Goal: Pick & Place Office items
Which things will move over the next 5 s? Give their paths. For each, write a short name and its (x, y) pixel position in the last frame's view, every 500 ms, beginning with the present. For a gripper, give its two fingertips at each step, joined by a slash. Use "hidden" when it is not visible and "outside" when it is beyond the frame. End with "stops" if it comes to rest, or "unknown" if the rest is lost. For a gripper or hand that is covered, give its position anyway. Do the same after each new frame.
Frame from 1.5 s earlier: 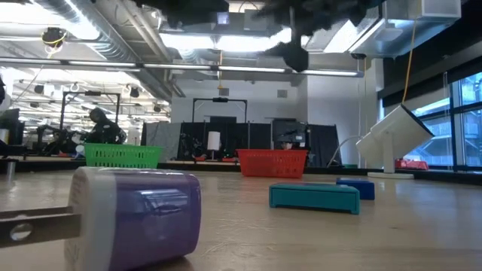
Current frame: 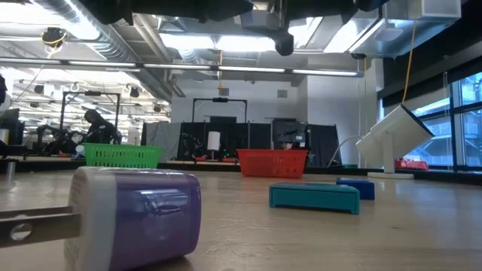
small white adapter: (260, 20) (259, 32) (259, 45) (260, 60) (270, 92) (280, 123) (288, 148) hidden hidden hidden hidden
robot's left gripper: (244, 8)/(252, 7) (244, 8)/(252, 9) (239, 16)/(251, 10) (229, 48)/(245, 40) (232, 40)/(247, 25) (231, 39)/(246, 24) (230, 38)/(245, 24) (230, 38)/(245, 24) (208, 98)/(225, 84) (167, 146)/(189, 137) (144, 183)/(172, 176)
robot's right gripper: outside/(243, 28) outside/(244, 25) (243, 5)/(246, 31) (260, 61)/(270, 78) (271, 120)/(285, 127) (279, 141)/(294, 143) (278, 150)/(293, 151) (274, 146)/(294, 149) (279, 104)/(299, 113) (281, 92)/(300, 103) (281, 92)/(298, 103)

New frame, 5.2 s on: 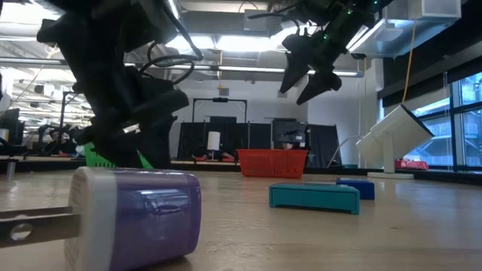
small grey item: hidden hidden (205, 44) hidden hidden hidden (156, 96) (129, 141) hidden hidden hidden
robot's left gripper: (141, 183)/(165, 181) (145, 175)/(158, 175) (203, 90)/(215, 81) outside outside outside (152, 102)/(164, 100) (123, 141)/(136, 139) (118, 145)/(133, 143) (126, 142)/(146, 138) (185, 102)/(198, 86)
robot's right gripper: (282, 93)/(298, 103) (286, 96)/(302, 106) (285, 95)/(302, 106) (281, 92)/(298, 104) (280, 92)/(299, 103) (281, 92)/(298, 102) (285, 96)/(299, 101) (286, 97)/(298, 100) (276, 88)/(289, 92) (277, 89)/(289, 92) (295, 102)/(305, 104)

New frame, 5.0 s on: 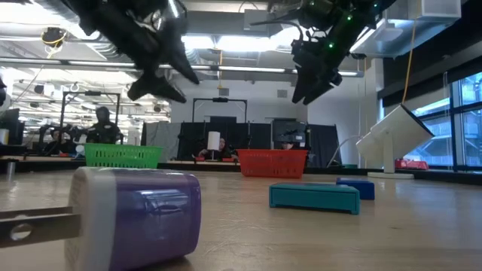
small red box: hidden hidden hidden hidden hidden hidden (230, 69) (240, 11) hidden hidden hidden
robot's left gripper: (185, 102)/(198, 86) (142, 82)/(163, 47) outside outside outside (148, 162)/(179, 145) (226, 73)/(237, 61) outside outside outside outside
robot's right gripper: (295, 102)/(305, 104) (292, 100)/(302, 102) (288, 98)/(299, 100) (281, 91)/(289, 95) (281, 91)/(289, 95) (278, 88)/(287, 94) (278, 64)/(289, 77) outside/(269, 27) outside outside outside

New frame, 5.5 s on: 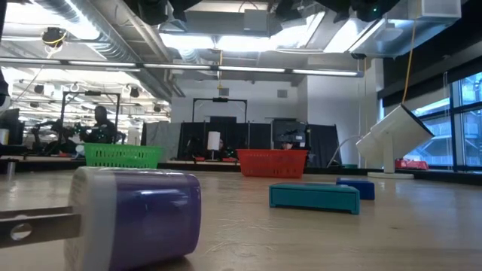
small red box: hidden hidden hidden (281, 115) (270, 140) (272, 147) (261, 153) stops
robot's left gripper: outside outside (242, 62)/(257, 58) (227, 98)/(243, 92) (229, 100)/(244, 92) (228, 101)/(243, 92) (231, 102)/(244, 93) (241, 97)/(250, 77) (205, 92)/(225, 63) (243, 105)/(282, 9) (204, 122)/(210, 74)
robot's right gripper: outside outside (266, 42)/(268, 51) (277, 113)/(282, 117) (267, 135)/(272, 138) (264, 131)/(273, 138) (294, 83)/(301, 95) (335, 51)/(338, 63) (335, 44)/(337, 58) (332, 20)/(332, 40) (339, 10)/(336, 32)

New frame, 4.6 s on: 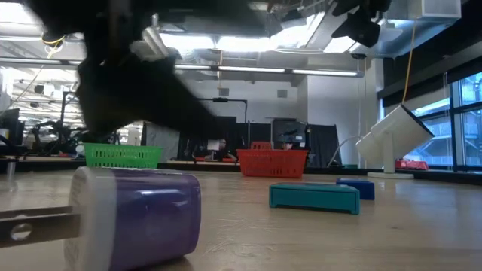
purple and white wall charger: (127, 219) (127, 219) (131, 218) (143, 214) hidden hidden hidden hidden hidden hidden (280, 3)
robot's left gripper: (228, 132)/(265, 35) (205, 120)/(211, 69) (167, 180)/(148, 155) (159, 228)/(135, 250) (241, 133)/(248, 125) (254, 34)/(263, 33) outside outside outside/(271, 1) (266, 2)/(272, 5) (269, 8)/(275, 11)
robot's right gripper: (334, 17)/(334, 38) (340, 9)/(337, 31) (340, 10)/(337, 31) (340, 11)/(338, 32) (337, 7)/(336, 30) (334, 12)/(334, 32) (318, 14)/(321, 27) outside/(307, 10) outside/(302, 2) outside/(288, 9) outside/(271, 26)

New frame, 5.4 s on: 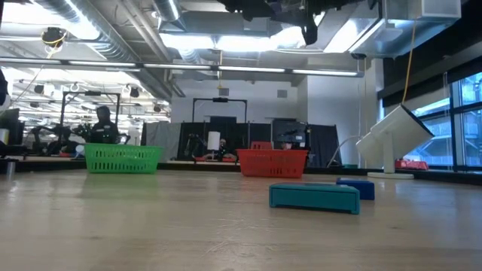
purple and white wall charger: (278, 8) (280, 19) (278, 78) (279, 134) (282, 147) hidden hidden hidden hidden hidden hidden
teal digital clock: (314, 198) (314, 198) (314, 198) (314, 198) (314, 198) (314, 198) (314, 198) (314, 198) (314, 198) (315, 195) (319, 183)
robot's left gripper: (268, 10)/(274, 13) (262, 14)/(272, 15) (235, 45)/(251, 43) (235, 54)/(250, 45) (234, 52)/(249, 45) (231, 56)/(246, 50) (230, 85)/(246, 75) (251, 124)/(246, 121) (288, 138)/(265, 123) (314, 181)/(306, 188) (308, 186)/(314, 192)
robot's right gripper: (267, 2)/(270, 20) (271, 11)/(272, 22) (276, 72)/(281, 79) (275, 138)/(282, 142) (274, 144)/(284, 147) (287, 112)/(299, 120) (333, 82)/(333, 91) (337, 73)/(342, 86) (341, 65)/(350, 81) (343, 62)/(353, 78) (345, 60)/(354, 75)

